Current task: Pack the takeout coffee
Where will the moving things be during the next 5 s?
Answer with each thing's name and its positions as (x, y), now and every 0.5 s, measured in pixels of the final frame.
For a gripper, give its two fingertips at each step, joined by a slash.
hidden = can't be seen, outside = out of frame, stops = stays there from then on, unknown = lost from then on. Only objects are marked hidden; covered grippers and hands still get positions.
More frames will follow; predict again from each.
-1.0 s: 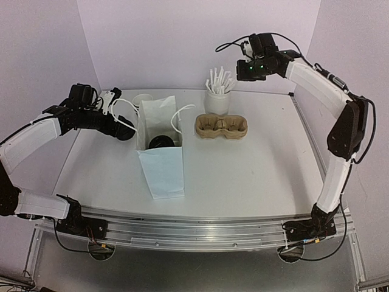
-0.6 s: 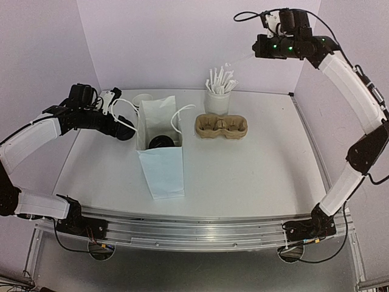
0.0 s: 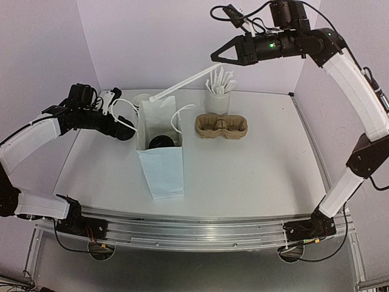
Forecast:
white wrapped straw: (187, 81) (175, 116) (168, 133) stops
white wrapped straw: (221, 91) (221, 91) (221, 91) (221, 91) (221, 91) (221, 91) (223, 85) (228, 56) (202, 49) (168, 97) (165, 126)
right gripper: (211, 59)/(211, 56) (192, 83)/(190, 79) (187, 78)/(184, 74) (207, 74)/(208, 73) (221, 83)/(225, 84) (220, 83)/(222, 83) (224, 73)/(224, 71) (235, 39)/(234, 36) (216, 28)/(216, 25) (179, 61)/(177, 58) (193, 88)/(192, 82)

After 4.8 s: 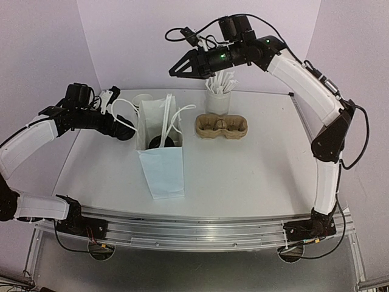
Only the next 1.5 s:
white wrapped straw: (165, 125) (164, 128) (164, 131) (163, 133)
left gripper: (131, 134)/(129, 127) (118, 132)/(114, 126) (105, 129)/(99, 125) (96, 132)/(89, 129)
right gripper: (171, 76)/(169, 71) (218, 101)/(218, 94) (265, 126)/(266, 116) (299, 148)/(301, 135)

